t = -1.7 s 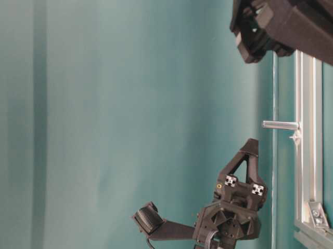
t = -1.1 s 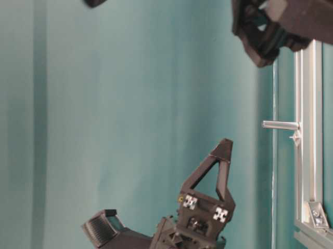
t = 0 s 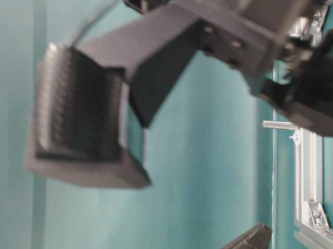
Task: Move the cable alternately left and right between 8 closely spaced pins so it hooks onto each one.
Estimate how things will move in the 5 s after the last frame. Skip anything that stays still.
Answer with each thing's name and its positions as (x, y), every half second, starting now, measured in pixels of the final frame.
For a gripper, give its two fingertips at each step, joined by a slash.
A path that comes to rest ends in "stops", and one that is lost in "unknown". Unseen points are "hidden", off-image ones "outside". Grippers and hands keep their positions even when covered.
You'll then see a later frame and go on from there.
robot's left gripper: (254, 222)/(261, 226) outside outside outside outside outside outside outside outside stops

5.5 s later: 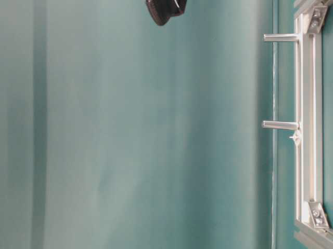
robot's right gripper: outside outside outside (330, 6)/outside (324, 20)/(325, 6) (329, 78)/(331, 63) (332, 86)/outside outside outside outside outside

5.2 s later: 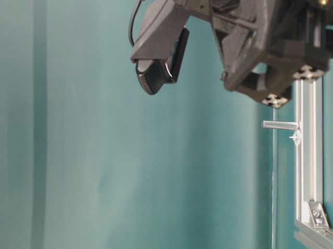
robot's right gripper: outside outside outside outside outside outside outside outside outside outside (329, 219)/(331, 201)

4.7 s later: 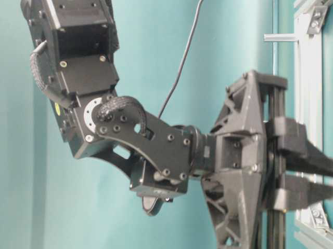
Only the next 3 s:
robot's right gripper: (331, 193)/(332, 176) (326, 235)/(329, 217) outside/(331, 242) outside outside outside outside

